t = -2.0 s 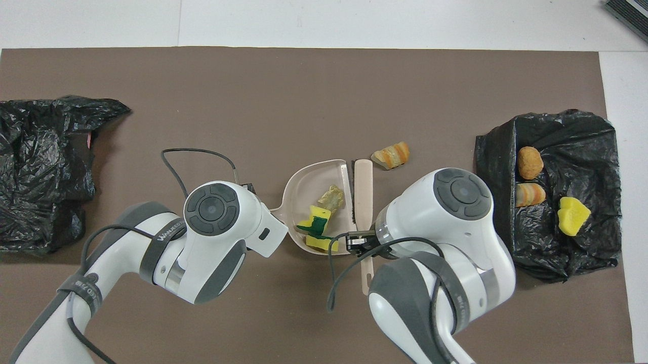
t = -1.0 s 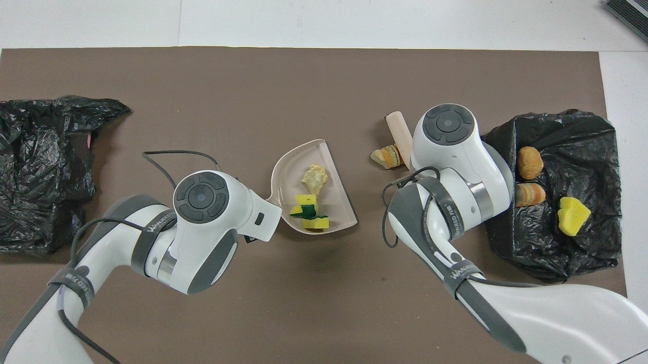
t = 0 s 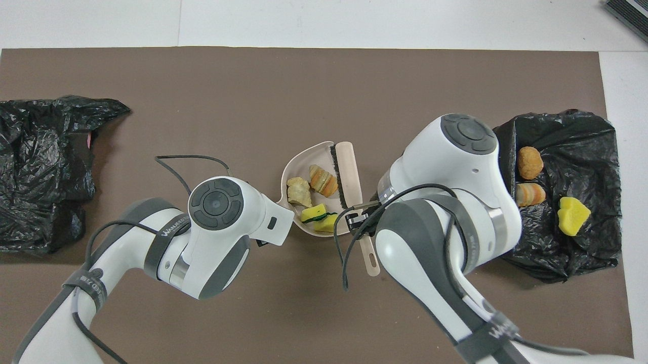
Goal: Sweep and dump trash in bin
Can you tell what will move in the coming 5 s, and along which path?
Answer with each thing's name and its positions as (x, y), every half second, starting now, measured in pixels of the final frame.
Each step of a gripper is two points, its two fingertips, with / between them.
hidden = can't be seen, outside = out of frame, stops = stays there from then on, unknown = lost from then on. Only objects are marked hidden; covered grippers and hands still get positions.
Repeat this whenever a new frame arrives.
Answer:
beige dustpan: (314, 191) (290, 179) (244, 164) (176, 166) (83, 183) (27, 186) (5, 175) hidden hidden (28, 148) (77, 142)
beige hand brush: (357, 208) (390, 233) (373, 250) (360, 259) (344, 276) (334, 288) stops
orange-striped croissant piece: (323, 181) (304, 169) (262, 154) (199, 154) (105, 168) (42, 170) (8, 161) (20, 154) hidden hidden (23, 154)
pale bread piece: (299, 191) (276, 176) (232, 159) (167, 158) (72, 170) hidden hidden (28, 162) hidden hidden hidden
yellow-green sponge piece: (313, 213) (289, 199) (241, 184) (171, 185) (71, 200) hidden hidden (18, 175) hidden hidden (48, 184)
yellow-green sponge wedge: (325, 223) (300, 211) (251, 200) (180, 203) (78, 220) (21, 217) (4, 198) (15, 197) (24, 200) (36, 206) (39, 207)
robot's left gripper: (263, 221)/(258, 209) (235, 201)/(232, 189) (184, 176)/(183, 162) (110, 170)/(111, 156) outside/(0, 163) outside outside outside outside outside outside
robot's right gripper: (367, 232)/(356, 234) (399, 260)/(386, 260) (385, 275)/(373, 275) (372, 278)/(361, 278) (345, 301)/(334, 301) (342, 310)/(332, 310) (344, 315)/(330, 316) (364, 268)/(325, 269) (398, 214)/(358, 211) (433, 186)/(390, 181) (491, 179)/(440, 175)

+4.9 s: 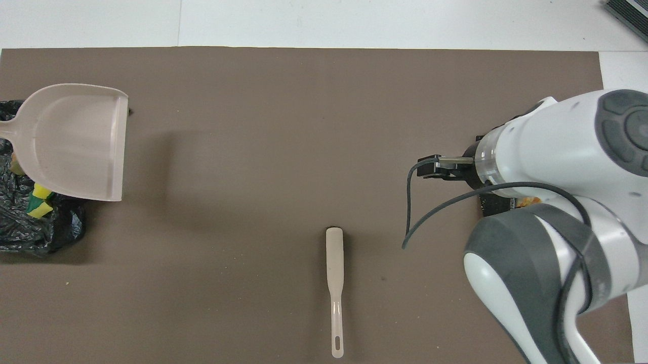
beige dustpan: (61, 141) (152, 147) (233, 144) (286, 142) (321, 148) (337, 159) stops
robot's left gripper: outside (84, 168)/(79, 154) (186, 184)/(176, 174) (263, 197)/(250, 191) (318, 197)/(305, 195) (335, 207)/(323, 205) (323, 187)/(291, 184) (270, 151)/(229, 153) (190, 138)/(145, 132) (112, 145)/(63, 141) (66, 169)/(10, 169)
robot's right gripper: (479, 177)/(430, 173) (595, 177)/(538, 175) (612, 182)/(555, 180) (623, 185)/(566, 183) (647, 198)/(589, 200) (645, 198)/(586, 200) (641, 199)/(582, 202) stops

